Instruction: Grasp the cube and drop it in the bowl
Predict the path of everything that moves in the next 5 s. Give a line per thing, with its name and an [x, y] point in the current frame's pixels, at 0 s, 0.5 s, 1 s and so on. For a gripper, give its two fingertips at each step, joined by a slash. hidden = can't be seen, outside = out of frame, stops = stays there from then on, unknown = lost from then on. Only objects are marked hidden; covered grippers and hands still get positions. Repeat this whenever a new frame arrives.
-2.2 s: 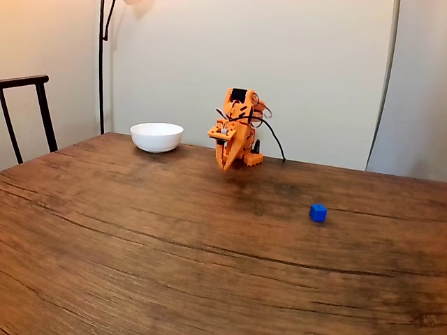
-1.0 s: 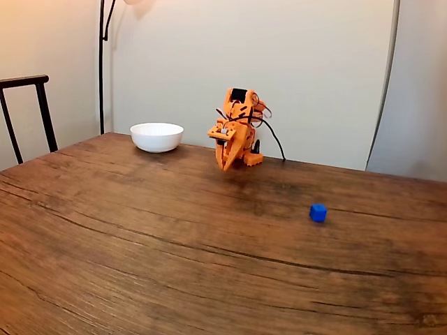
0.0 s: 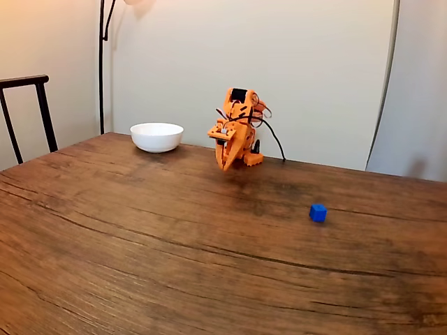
gripper: [221, 165]/[221, 165] [221, 165]/[221, 165] [221, 165]/[221, 165] [221, 165]/[221, 165] [221, 165]/[221, 165] [253, 165]/[253, 165] [277, 157]/[277, 157] [285, 140]/[285, 140] [289, 125]/[289, 125] [287, 109]/[287, 109] [321, 105]/[321, 105]

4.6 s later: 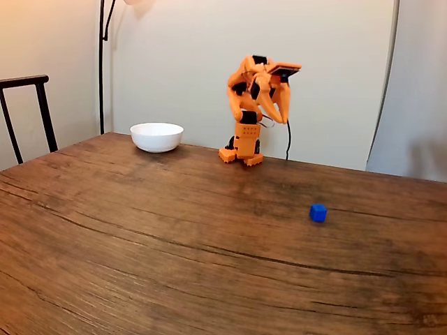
gripper: [290, 108]/[290, 108] [330, 108]/[330, 108] [352, 140]/[352, 140] [344, 154]/[344, 154] [342, 185]/[334, 185] [350, 189]/[332, 193] [346, 207]/[330, 215] [340, 216]/[324, 227] [339, 215]/[323, 226] [339, 218]/[331, 225] [344, 219]/[338, 226]

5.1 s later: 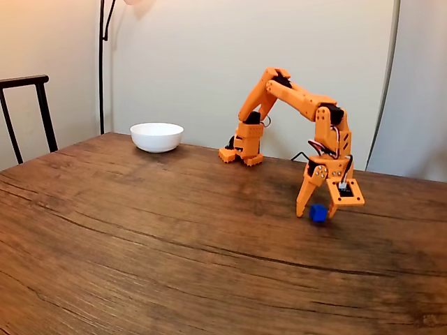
blue cube: [318, 213] [315, 201] [313, 189] [309, 176] [287, 150] [249, 119] [220, 101] [189, 96] [172, 105] [166, 119] [171, 133]
gripper: [345, 219]/[338, 226] [344, 220]/[342, 222] [340, 214]/[338, 216] [327, 180]/[322, 181] [308, 156]/[299, 155] [257, 121]/[248, 120] [222, 100]/[213, 99] [178, 91]/[178, 93] [159, 98]/[162, 100] [154, 110]/[158, 112] [155, 113]/[164, 118]

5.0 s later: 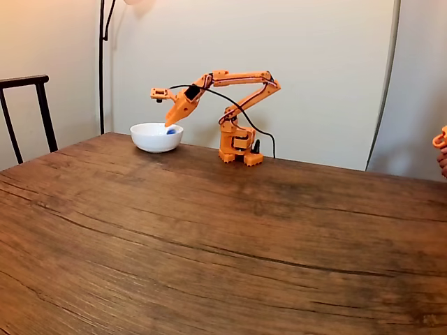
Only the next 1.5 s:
gripper: [155, 113]/[164, 118] [155, 113]/[157, 114] [163, 111]/[163, 111] [198, 121]/[198, 121]

